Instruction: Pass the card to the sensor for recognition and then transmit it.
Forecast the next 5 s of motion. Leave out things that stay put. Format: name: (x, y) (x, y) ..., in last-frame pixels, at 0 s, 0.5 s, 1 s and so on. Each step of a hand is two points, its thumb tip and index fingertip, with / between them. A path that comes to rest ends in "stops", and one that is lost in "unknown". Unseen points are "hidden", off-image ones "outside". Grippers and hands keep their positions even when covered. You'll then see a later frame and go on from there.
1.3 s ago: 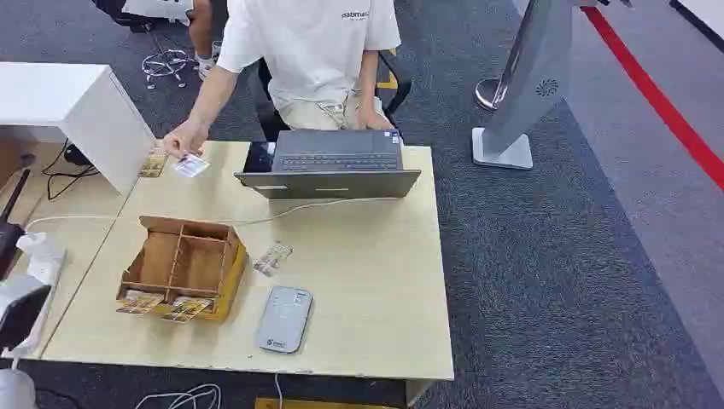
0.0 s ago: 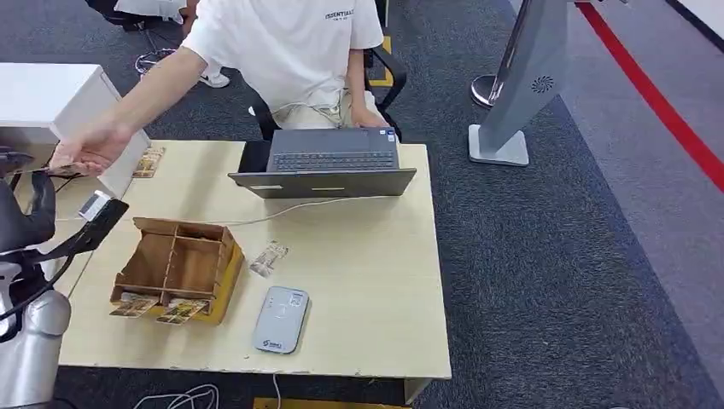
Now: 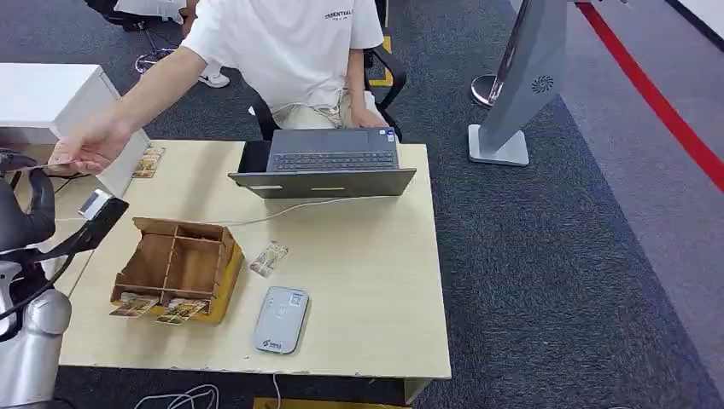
white ID card: (45, 165) (123, 189) (202, 213) (262, 242) (274, 282) (283, 299) (253, 249) (217, 185) (212, 170) (208, 155) (211, 153)
five-fingered robot hand: (36, 171)/(35, 162) (113, 197)/(114, 186) (190, 223)/(193, 210) (252, 252)/(257, 239) (270, 292)/(275, 282) (279, 314)/(283, 305) (246, 266)/(250, 253) (197, 202)/(193, 176) (174, 180)/(154, 132) (152, 158)/(116, 88) (161, 223)/(129, 154)
human hand on the left: (52, 162)/(62, 169) (129, 156)/(126, 169) (205, 151)/(190, 169) (261, 147)/(236, 168) (259, 146)/(236, 168) (258, 146)/(238, 168) (245, 153)/(231, 169) (226, 157)/(218, 167) (218, 152)/(208, 160) (210, 148)/(197, 152) (210, 148)/(198, 153)
human hand on the right: (355, 127)/(372, 132) (354, 127)/(370, 133) (353, 127)/(368, 133) (351, 127)/(365, 133) (349, 127)/(363, 133) (351, 127)/(365, 133) (360, 114)/(372, 122) (368, 108)/(380, 116) (367, 125)/(383, 133) (366, 141)/(386, 150) (366, 143)/(387, 153)
bystander's hand: outside outside outside outside (135, 34)/(133, 44) (123, 40)/(120, 50) (129, 34)/(126, 44) stops

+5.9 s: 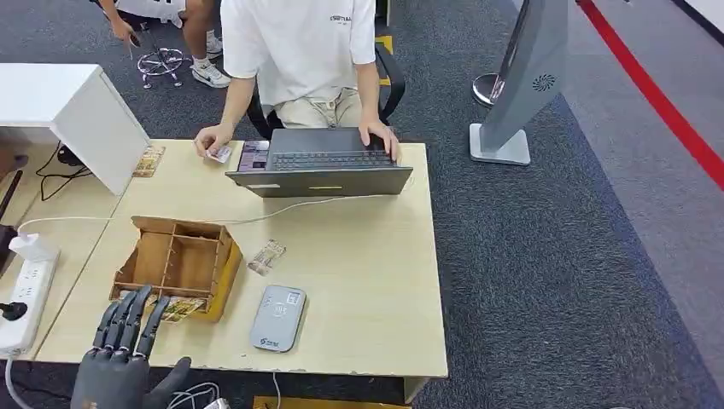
white ID card: (218, 153) (217, 151) (221, 153) (220, 145) (222, 142) (227, 149) (233, 152) (232, 150) (227, 150) (222, 150) (213, 151)
black smartphone: (252, 160) (252, 160) (252, 160) (252, 160) (252, 160) (252, 160) (254, 155) (270, 143) (295, 129) (320, 115) (328, 110)
five-fingered robot hand: (185, 360)/(165, 298) (171, 356)/(149, 295) (161, 339)/(140, 282) (159, 332)/(136, 277) (161, 335)/(139, 279) (166, 337)/(147, 281) (161, 331)/(140, 276) (159, 326)/(139, 276) (160, 325)/(144, 283) (161, 324)/(149, 290) (158, 321)/(156, 304)
human hand on the left: (212, 150)/(204, 156) (209, 150)/(201, 157) (210, 149)/(204, 156) (211, 145)/(207, 151) (212, 141)/(213, 151) (216, 153)/(215, 162) (224, 162)/(219, 173) (223, 159)/(219, 171) (217, 155)/(218, 167) (212, 151)/(216, 163) (201, 148)/(210, 162)
human hand on the right: (366, 143)/(388, 153) (366, 143)/(388, 153) (366, 143)/(388, 153) (366, 143)/(388, 153) (366, 143)/(388, 153) (350, 120)/(361, 130) (296, 109)/(297, 119) (286, 114)/(286, 123) (310, 109)/(308, 119) (334, 105)/(330, 115) (341, 104)/(336, 115)

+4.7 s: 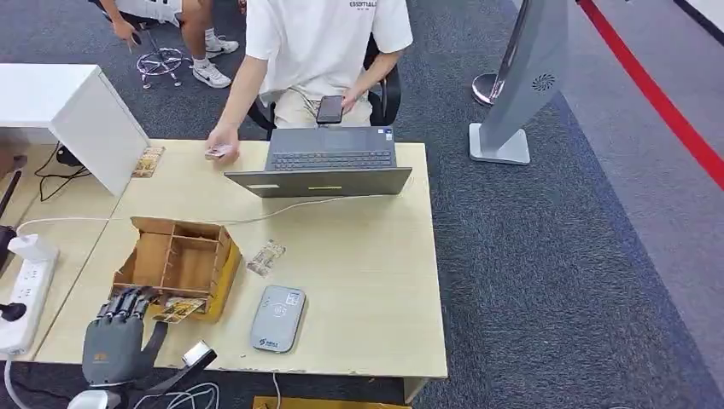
white ID card: (219, 150) (211, 152) (212, 154) (216, 152) (219, 148) (223, 145) (223, 146) (215, 169) (214, 175) stops
yellow patterned card: (134, 304) (149, 314) hidden hidden hidden hidden hidden hidden hidden hidden hidden
yellow patterned card: (179, 310) (178, 312) hidden hidden hidden (233, 389) stops
black smartphone: (330, 110) (325, 111) (319, 118) (318, 120) (321, 119) (325, 118) (326, 117) (328, 122) (334, 125) stops
five-fingered robot hand: (162, 323)/(152, 293) (156, 319)/(157, 307) (157, 303)/(160, 296) (188, 277)/(182, 268) (203, 309)/(198, 276) (218, 342)/(214, 284) (219, 350)/(211, 282) (209, 342)/(195, 275) (202, 336)/(186, 269) (197, 335)/(181, 270) (191, 333)/(174, 269)
human hand on the left: (209, 149)/(215, 162) (197, 148)/(208, 163) (196, 148)/(209, 166) (200, 145)/(210, 164) (207, 143)/(214, 160) (213, 141)/(218, 156) (213, 140)/(219, 156) (206, 161)/(202, 176) (176, 257)/(155, 272) (155, 286)/(129, 304) (163, 254)/(142, 269)
human hand on the right: (344, 103)/(338, 113) (337, 106)/(334, 117) (329, 114)/(329, 124) (327, 117)/(327, 125) (330, 118)/(330, 126) (332, 119)/(332, 126) (332, 120)/(333, 127) (337, 123)/(339, 129) (343, 124)/(347, 130) stops

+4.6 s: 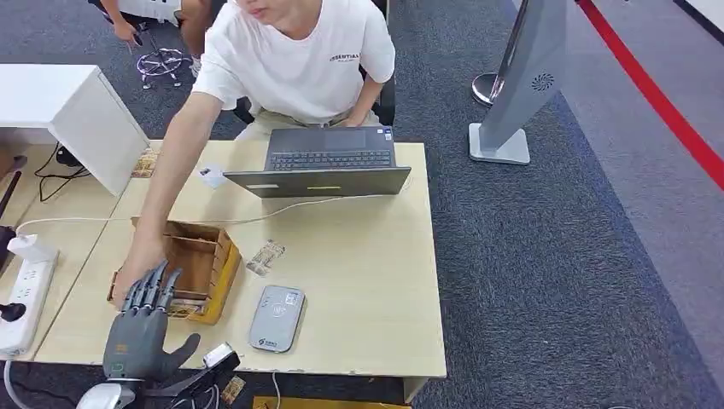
yellow patterned card: hidden hidden hidden (173, 307) (173, 308) (174, 308) (180, 305) (189, 265) (175, 120) (172, 96) (175, 172)
five-fingered robot hand: (196, 336)/(180, 270) (190, 333)/(173, 269) (184, 330)/(166, 267) (179, 327)/(158, 266) (173, 321)/(162, 280) (169, 313)/(171, 302) (170, 312)/(173, 301) (175, 278)/(180, 262) (163, 129)/(164, 116) (167, 87)/(160, 59) (182, 151)/(140, 67)
human hand on the left: (152, 288)/(124, 306) (166, 245)/(146, 260) (180, 202)/(168, 214) (195, 159)/(190, 167) (193, 159)/(190, 167) (193, 158)/(190, 167) (193, 158)/(190, 166) (192, 154)/(189, 163) (183, 125)/(180, 137) (169, 89)/(169, 103) (181, 160)/(167, 165)
human hand on the right: (345, 124)/(350, 130) (347, 124)/(351, 130) (348, 124)/(353, 130) (350, 124)/(354, 130) (333, 124)/(338, 129) (328, 124)/(333, 129) stops

